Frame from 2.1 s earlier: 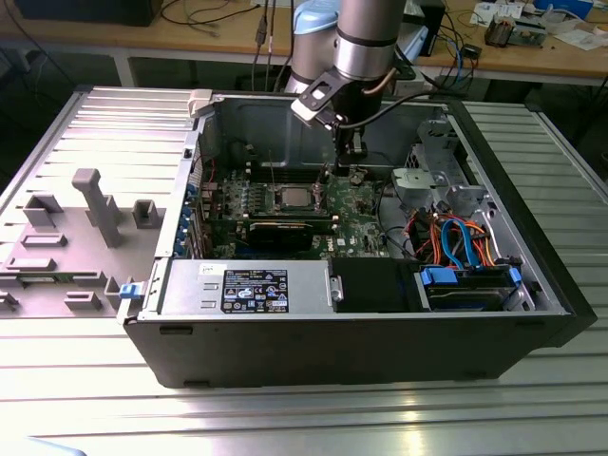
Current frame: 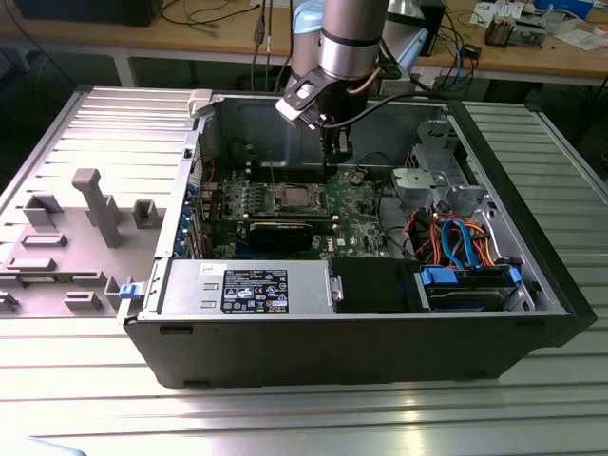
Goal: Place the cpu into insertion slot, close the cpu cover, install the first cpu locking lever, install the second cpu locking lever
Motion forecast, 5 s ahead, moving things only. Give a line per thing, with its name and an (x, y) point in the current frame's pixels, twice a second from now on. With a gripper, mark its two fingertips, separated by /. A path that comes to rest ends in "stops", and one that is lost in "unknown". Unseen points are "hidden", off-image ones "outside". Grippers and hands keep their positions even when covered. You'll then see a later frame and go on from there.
gripper: (327, 173)/(327, 173) (324, 173)/(324, 173) (315, 175)/(315, 175) (307, 178)/(307, 178) (301, 181)/(301, 181) (290, 186)/(290, 185) (284, 188)/(284, 188) stops

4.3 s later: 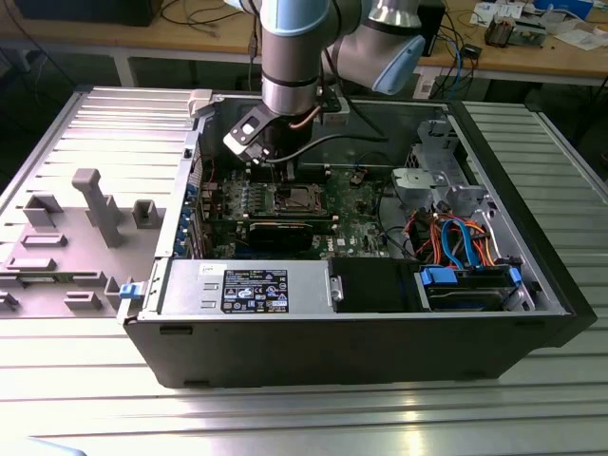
gripper: (283, 195)/(283, 195) (283, 191)/(283, 191) (289, 191)/(289, 191) (296, 192)/(296, 191) (297, 192)/(297, 191) (297, 192)/(297, 191) (297, 191)/(297, 190) (297, 189)/(297, 188) stops

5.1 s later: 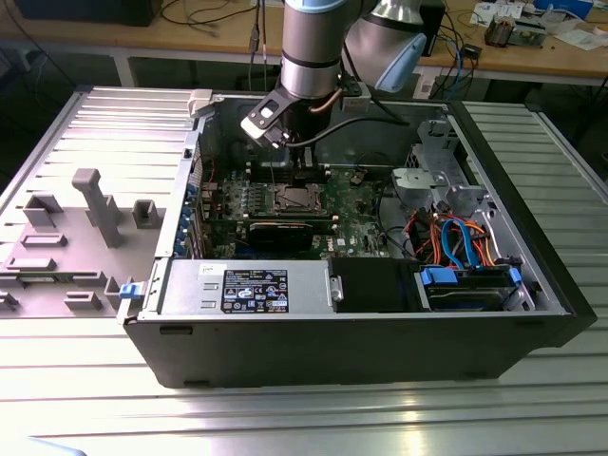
gripper: (297, 184)/(297, 184) (297, 184)/(297, 183) (297, 182)/(297, 182) (298, 180)/(298, 180) (298, 179)/(298, 178) (298, 178)/(298, 178) (298, 178)/(298, 177) (298, 177)/(298, 177) (298, 176)/(298, 176) (298, 173)/(298, 172) (299, 170)/(298, 170)

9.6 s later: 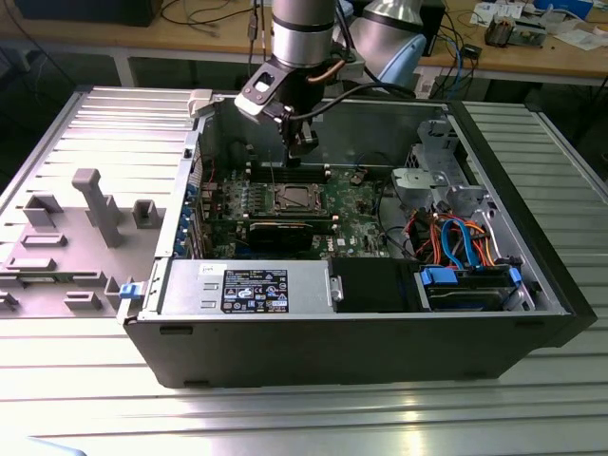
gripper: (291, 166)/(291, 166) (287, 166)/(287, 165) (287, 166)/(286, 166) (286, 166)/(286, 166) (286, 166)/(286, 166) (285, 166)/(285, 166) (285, 166)/(284, 166) (278, 166)/(277, 165) (275, 166)/(275, 165) (269, 166)/(269, 166) (266, 166)/(266, 166)

